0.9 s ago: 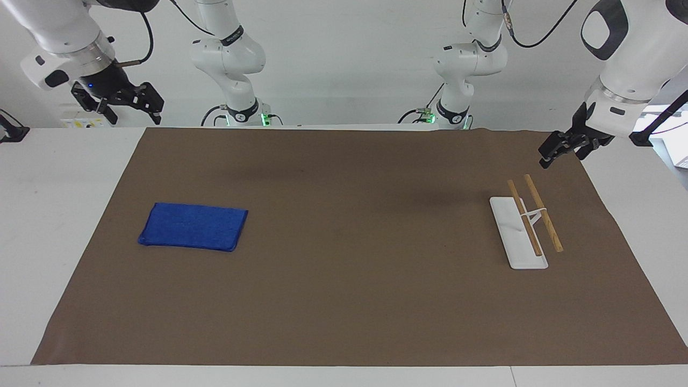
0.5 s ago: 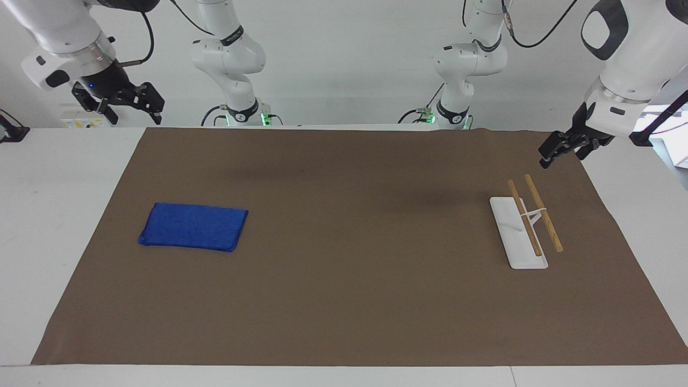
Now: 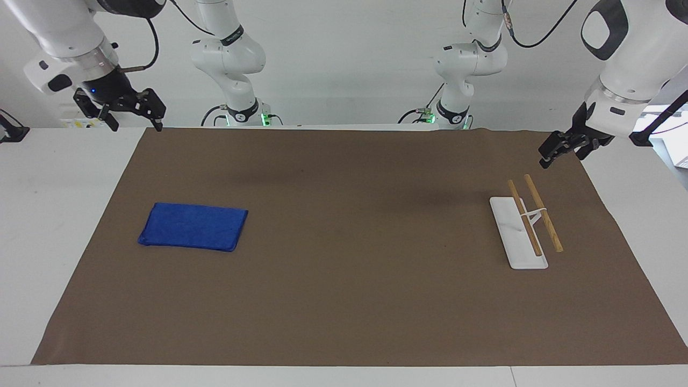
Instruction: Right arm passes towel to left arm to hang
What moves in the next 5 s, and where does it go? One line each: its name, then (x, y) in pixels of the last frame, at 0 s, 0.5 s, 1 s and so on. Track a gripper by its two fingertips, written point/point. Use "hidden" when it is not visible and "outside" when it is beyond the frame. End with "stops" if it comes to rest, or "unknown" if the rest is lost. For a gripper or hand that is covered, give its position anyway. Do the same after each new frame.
blue towel: (193, 226) (193, 226) (193, 226) (193, 226) (194, 227) (203, 227) (283, 209) (349, 194) (375, 187) stops
robot's left gripper: (547, 165)/(580, 156) (547, 165)/(580, 156) (547, 165)/(580, 156) (545, 164)/(579, 157) (541, 161)/(575, 153) (544, 159)/(577, 151) (544, 190)/(566, 174) (449, 216)/(461, 194) (413, 205)/(423, 187) (408, 200)/(416, 187) (406, 191)/(408, 188)
robot's right gripper: (117, 127)/(159, 127) (165, 194)/(199, 194) (181, 220)/(209, 220) (183, 218)/(209, 219) (192, 219)/(203, 220) (203, 217)/(206, 217) (274, 200)/(277, 200) (352, 182)/(354, 183) (372, 177)/(373, 178) stops

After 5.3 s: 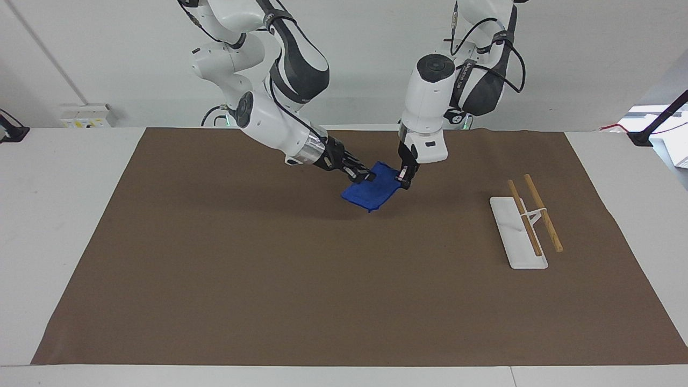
blue towel: (372, 187) (386, 202) (426, 218) (467, 227) (503, 231) (529, 230) (539, 233) (540, 233) (537, 235) stops
robot's left gripper: (405, 188)/(406, 187) (408, 189)/(409, 188) (450, 197)/(450, 197) (512, 207)/(513, 206) (553, 208)/(554, 207) (587, 205)/(587, 204) (598, 208)/(598, 207) (603, 210)/(603, 210) (590, 217)/(603, 204) (527, 214)/(547, 193) (543, 160)/(572, 147)
robot's right gripper: (372, 176)/(374, 178) (352, 181)/(363, 189) (238, 196)/(271, 200) (142, 139)/(184, 143) (128, 119)/(171, 122) (128, 114)/(170, 117) (130, 118)/(173, 120) stops

